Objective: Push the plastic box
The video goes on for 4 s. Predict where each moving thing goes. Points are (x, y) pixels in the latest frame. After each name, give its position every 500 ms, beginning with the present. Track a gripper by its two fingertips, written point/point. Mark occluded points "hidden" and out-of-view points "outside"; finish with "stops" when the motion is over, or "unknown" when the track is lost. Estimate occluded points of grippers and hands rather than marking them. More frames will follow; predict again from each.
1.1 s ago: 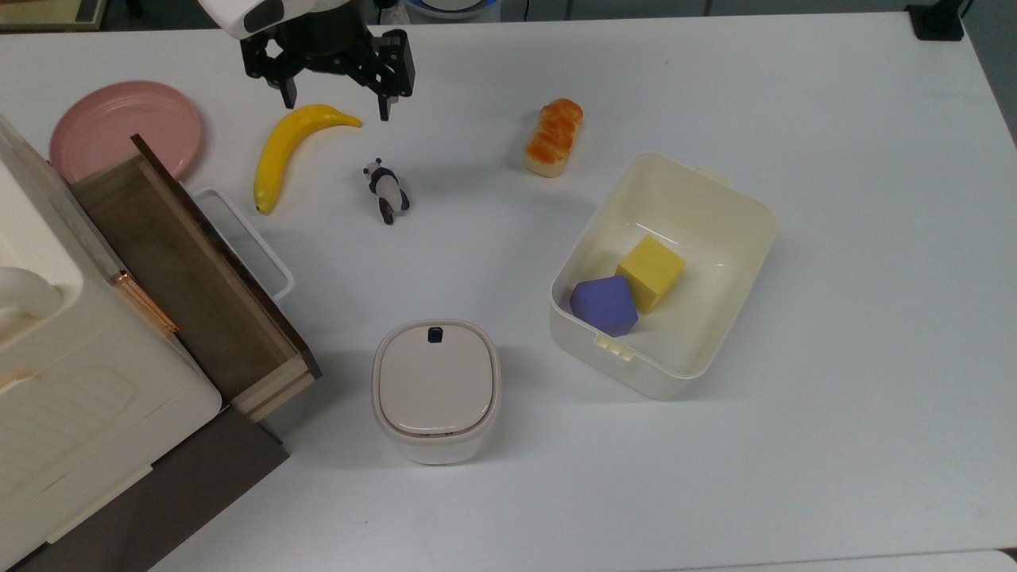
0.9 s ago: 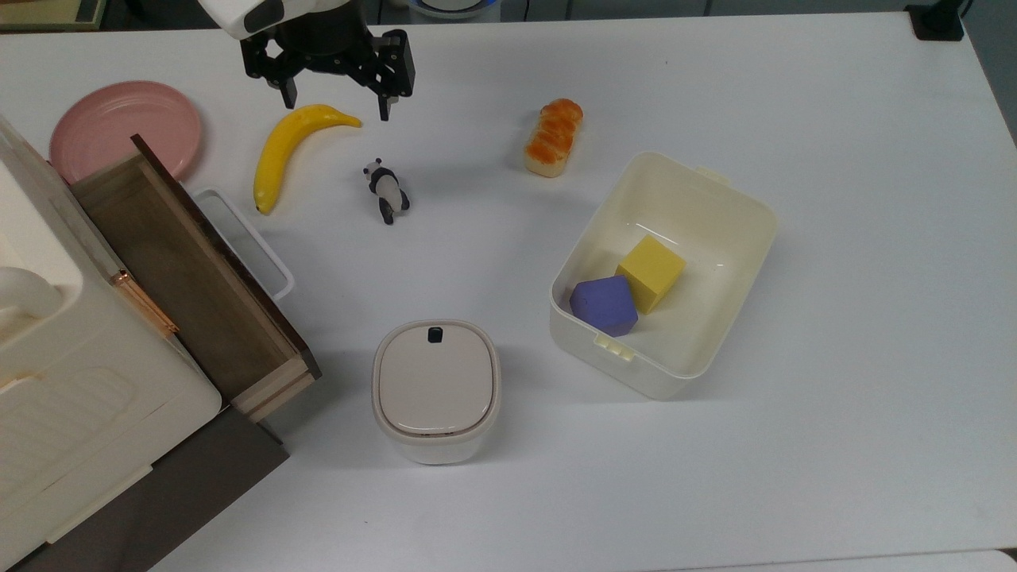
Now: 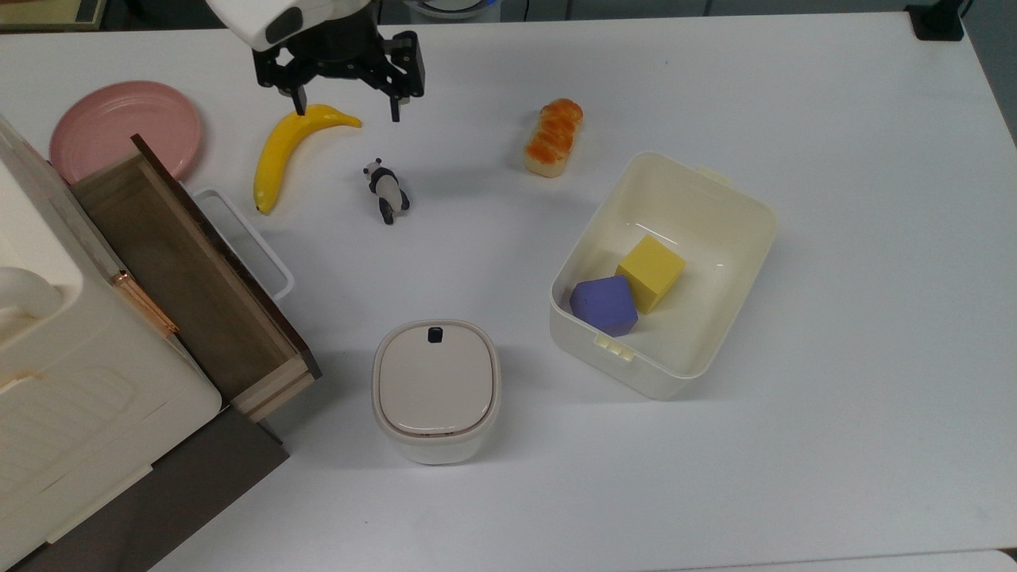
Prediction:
translucent cream plastic box: (664, 275) (664, 275) (664, 275) (664, 275) (664, 275) (670, 278) (697, 293) (705, 297) (705, 297)
yellow cube: (650, 273) (650, 273) (650, 273) (650, 273) (650, 273) (656, 276) (682, 289) (690, 293) (691, 294)
blue polyhedral block: (604, 305) (604, 305) (604, 305) (604, 305) (604, 305) (610, 308) (636, 322) (644, 325) (645, 326)
gripper: (307, 110)/(391, 116) (398, 124)/(479, 107) (501, 176)/(558, 129) (542, 212)/(587, 161) (525, 225)/(562, 171) (563, 255)/(596, 202) (592, 272)/(625, 221) (578, 276)/(616, 226) (400, 174)/(474, 147)

